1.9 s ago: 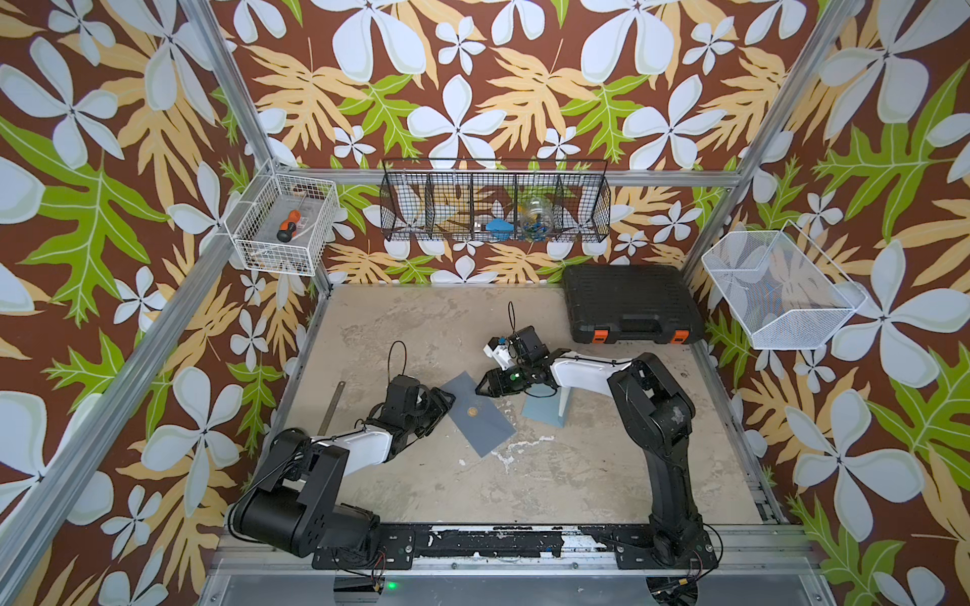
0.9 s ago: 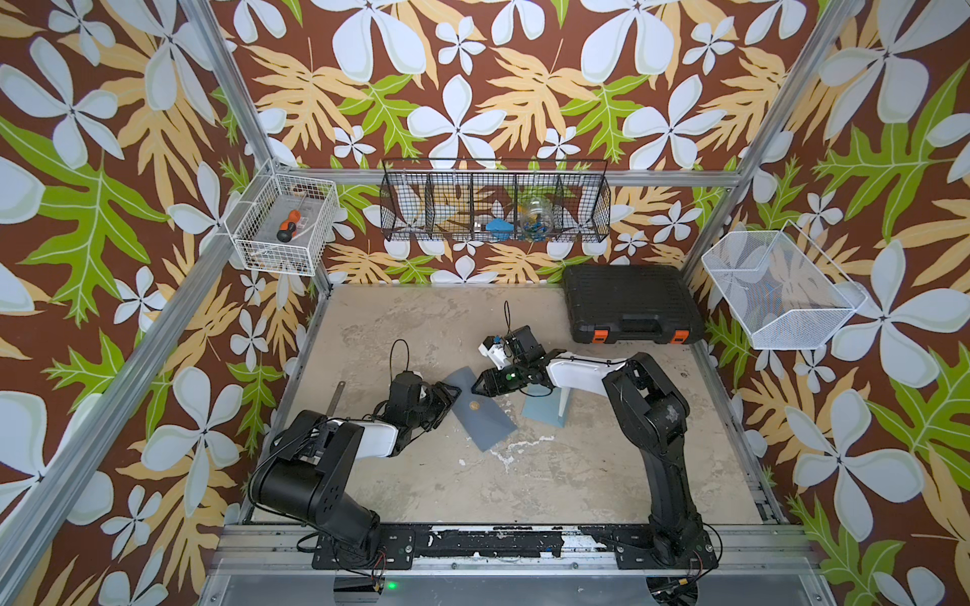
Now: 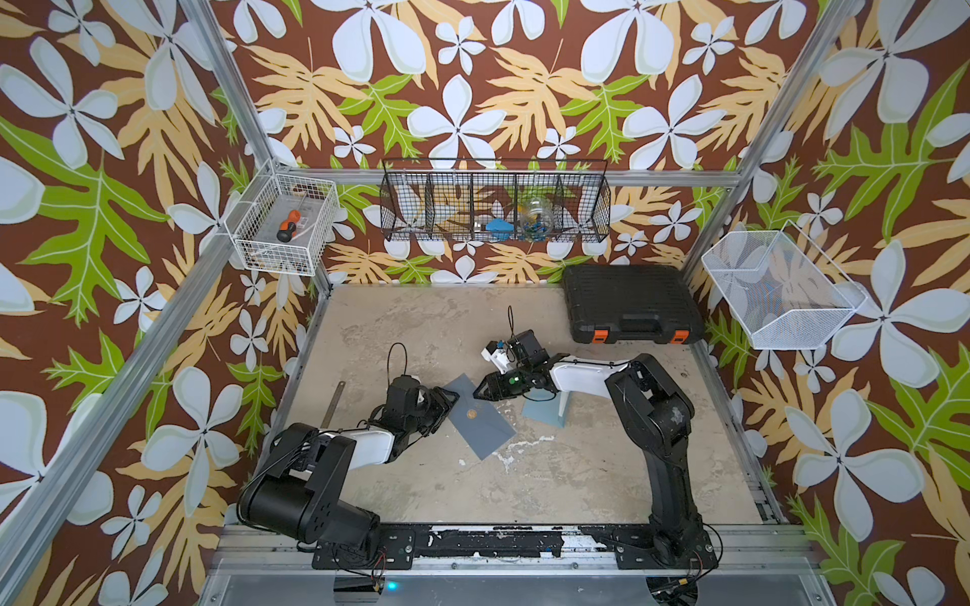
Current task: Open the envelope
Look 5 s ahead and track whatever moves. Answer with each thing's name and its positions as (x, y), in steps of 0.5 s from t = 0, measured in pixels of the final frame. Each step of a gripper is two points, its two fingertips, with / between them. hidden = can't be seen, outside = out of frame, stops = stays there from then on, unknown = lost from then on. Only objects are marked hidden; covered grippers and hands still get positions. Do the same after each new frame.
robot's left gripper: (448, 410)/(458, 396) (437, 406)/(450, 390) (443, 409)/(456, 393) (447, 407)/(458, 392) (453, 406)/(462, 391) (438, 414)/(450, 398) (450, 430)/(463, 413) (454, 427)/(465, 410) (456, 425)/(466, 411) (461, 425)/(469, 409) (433, 410)/(446, 393)
robot's right gripper: (474, 396)/(485, 395) (475, 393)/(488, 391) (469, 395)/(481, 392) (472, 395)/(481, 394) (474, 398)/(482, 398) (484, 401)/(497, 400) (482, 418)/(494, 416) (479, 417)/(488, 416) (478, 421)/(488, 421) (479, 419)/(489, 420) (474, 393)/(487, 392)

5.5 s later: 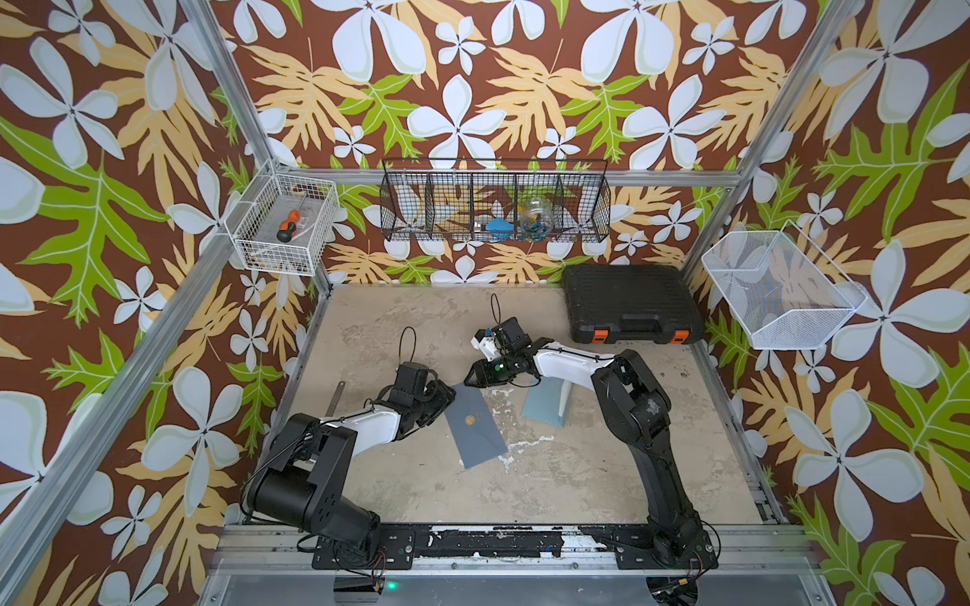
grey-blue envelope with gold seal: (474, 424) (474, 420) (475, 423) (485, 421) (516, 412) (537, 406) (537, 406) (537, 406) (537, 403) (535, 400) (530, 398)
robot's left gripper: (442, 406)/(455, 392) (448, 401)/(460, 389) (452, 401)/(462, 390) (452, 404)/(463, 393) (454, 399)/(466, 389) (511, 398)/(526, 393) (521, 414)/(536, 411) (521, 418)/(535, 415) stops
robot's right gripper: (466, 384)/(478, 383) (464, 386)/(474, 385) (464, 387)/(471, 389) (463, 386)/(469, 387) (505, 372)/(517, 372) (551, 408)/(564, 416) (550, 420)/(561, 429) (546, 421)/(555, 430) (546, 412)/(551, 421) (543, 408)/(546, 413) (537, 409)/(538, 410)

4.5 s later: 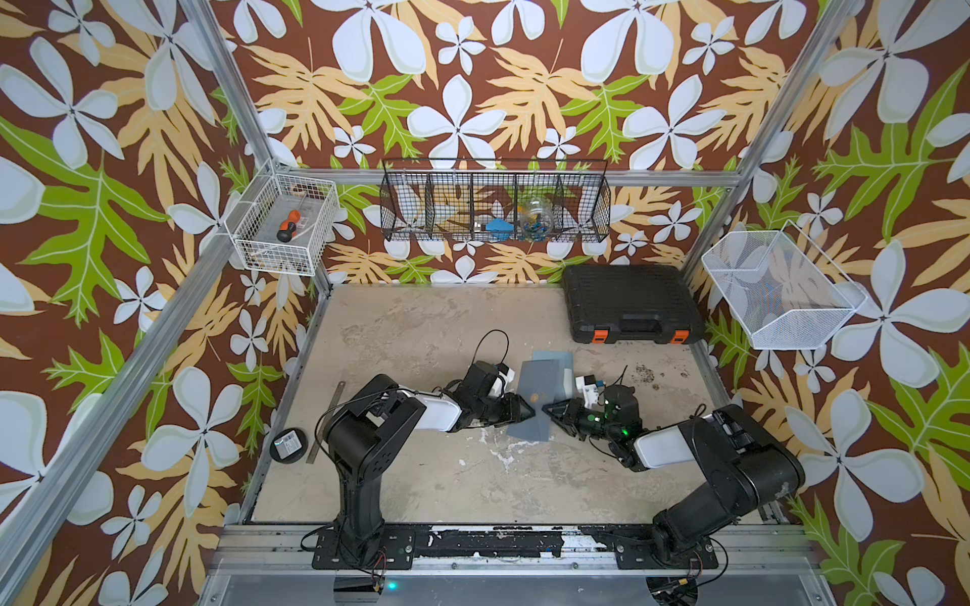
grey-blue envelope with gold seal: (535, 400) (530, 398) (528, 378) (518, 368) (511, 371) (511, 372) (501, 364) stops
robot's left gripper: (521, 419)/(534, 415) (516, 421)/(529, 417) (465, 372)/(485, 366) (484, 359)/(495, 369) (495, 366)/(497, 376) (496, 369)/(496, 370) (491, 356)/(491, 356) (488, 355)/(489, 356) (494, 357)/(495, 357) (498, 361)/(499, 361) (501, 361)/(502, 362)
robot's right gripper: (543, 408)/(546, 413) (537, 409)/(538, 410) (537, 390)/(538, 390) (535, 380)/(535, 379) (531, 385)/(531, 384) (531, 385)/(531, 384) (537, 362)/(546, 351) (553, 347)/(564, 343) (540, 340)/(555, 336) (517, 343)/(534, 339) (505, 342)/(523, 340)

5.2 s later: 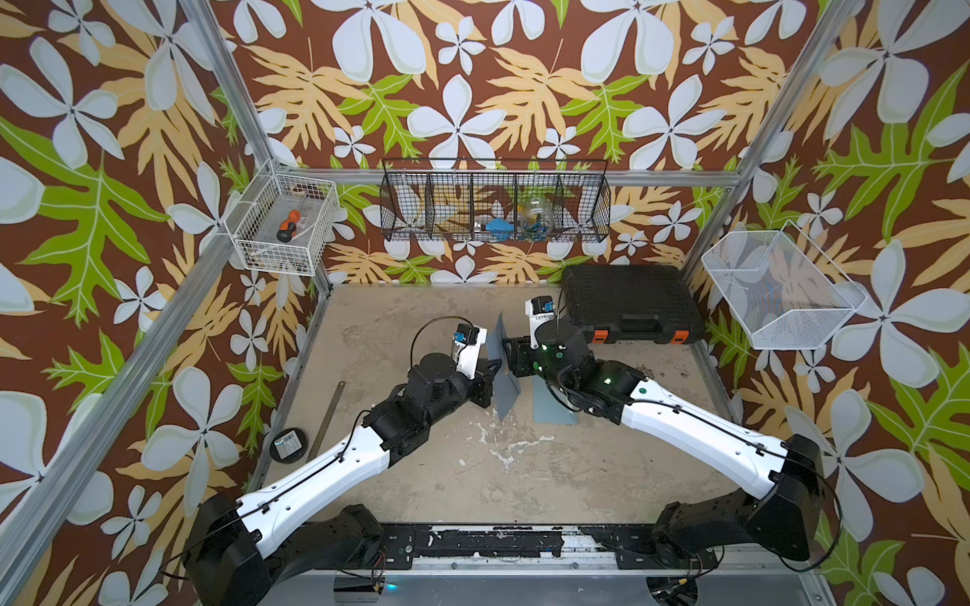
grey-blue envelope with gold seal: (502, 367) (501, 368) (496, 367) (494, 374) (497, 387) (499, 395) stops
robot's left gripper: (501, 362)/(502, 363) (500, 365)/(501, 365) (497, 363)/(498, 364) (493, 366)/(494, 367) (496, 390)/(497, 391) stops
robot's right gripper: (503, 341)/(522, 339) (505, 344)/(525, 342) (501, 338)/(521, 336) (501, 345)/(519, 343) (511, 381)/(527, 380) (504, 370)/(522, 370) (504, 366)/(521, 367) (502, 366)/(519, 366) (506, 368)/(521, 369) (506, 372)/(522, 373) (505, 383)/(515, 383)

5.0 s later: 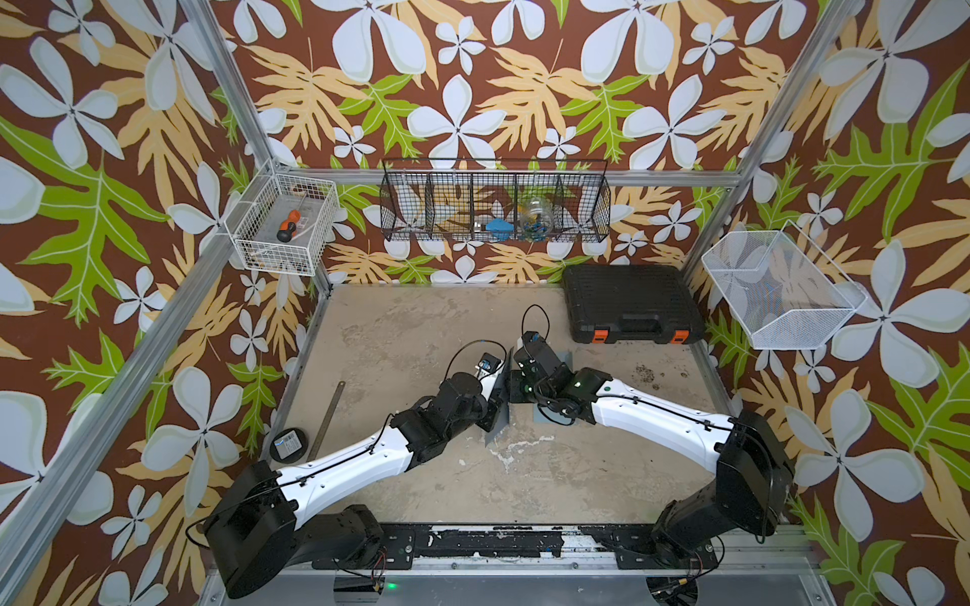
grey-blue envelope with gold seal: (499, 397) (499, 397) (506, 395) (511, 399) (505, 402) (496, 410) stops
robot's left gripper: (499, 391)/(501, 392) (501, 391)/(502, 392) (497, 395)/(499, 396) (498, 395)/(499, 396) (477, 385)/(492, 391) (456, 377)/(478, 381) (479, 409)/(496, 413) (481, 422)/(497, 425) (480, 426)/(495, 428) (480, 421)/(495, 423) (464, 384)/(484, 387)
robot's right gripper: (505, 383)/(516, 383) (512, 381)/(514, 381) (521, 385)/(527, 384) (529, 394)/(531, 393) (530, 400)/(531, 400) (521, 412)/(521, 412) (517, 419)/(518, 419) (514, 415)/(523, 414) (519, 414)/(529, 410) (517, 411)/(528, 407) (533, 369)/(564, 361)

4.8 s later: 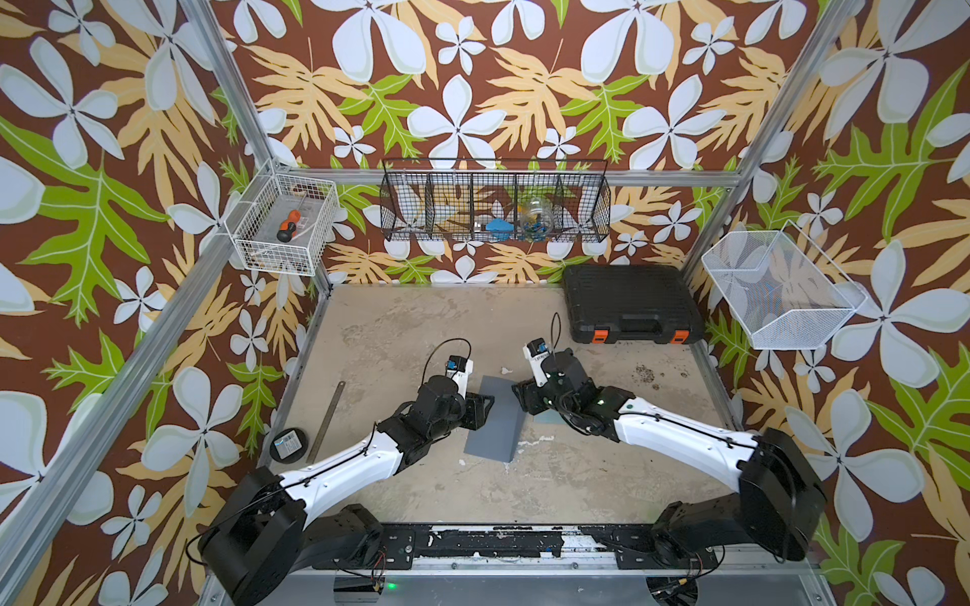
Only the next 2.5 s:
robot's left gripper: (477, 396)/(494, 399) (409, 369)/(449, 366) (364, 373)/(403, 367) (361, 371)/(399, 367) (355, 376)/(393, 367) (364, 370)/(402, 366)
robot's right gripper: (514, 387)/(534, 379) (629, 369)/(674, 381) (624, 373)/(665, 380) (618, 368)/(658, 370) stops

